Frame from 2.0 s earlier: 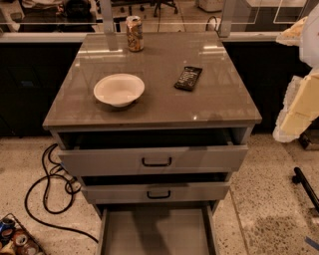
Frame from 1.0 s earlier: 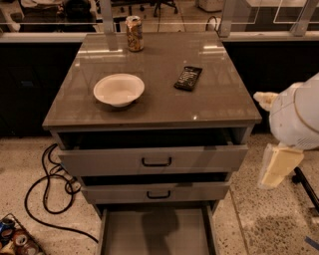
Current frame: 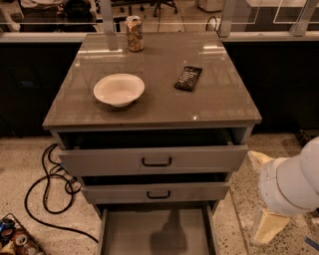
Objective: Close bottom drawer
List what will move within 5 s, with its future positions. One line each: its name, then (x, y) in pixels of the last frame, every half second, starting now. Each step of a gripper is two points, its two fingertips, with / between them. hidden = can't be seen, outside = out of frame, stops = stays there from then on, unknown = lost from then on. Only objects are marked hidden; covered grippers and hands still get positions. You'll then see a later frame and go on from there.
white robot gripper with yellow fingers: (249, 153)/(257, 241) (246, 164)/(252, 248) (244, 175)/(248, 253) (236, 199)/(239, 253) (232, 219)/(234, 253) (229, 219)/(231, 253) (219, 219)/(221, 253) (207, 223)/(209, 253) (199, 232)/(201, 253) (195, 248)/(196, 253) (191, 253)/(193, 253)

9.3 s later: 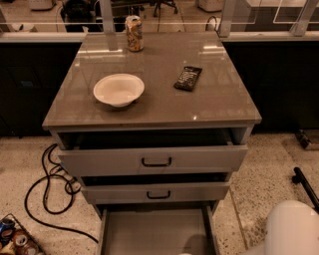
grey drawer with black handle: (158, 234) (158, 234) (158, 234) (158, 234) (158, 233) (158, 232) (158, 231) (158, 230) (158, 229) (158, 227) (158, 225)
white robot gripper with yellow fingers: outside outside outside outside outside outside outside (181, 250)/(181, 253) (179, 246)/(179, 253) (181, 243)/(181, 253) (183, 241)/(182, 253)

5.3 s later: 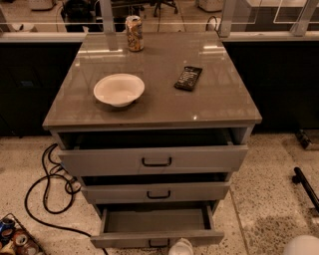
grey drawer with black handle: (158, 225) (157, 224) (157, 222) (157, 220) (157, 219) (157, 218) stops
white robot gripper with yellow fingers: (183, 241)/(182, 253) (186, 237)/(185, 251) (189, 231)/(188, 246) (191, 227)/(189, 244) (193, 223)/(191, 241) (195, 221)/(192, 240) (196, 219)/(193, 239) (196, 219)/(193, 238) (196, 218)/(192, 238) (195, 217)/(192, 236) (195, 216)/(191, 235)

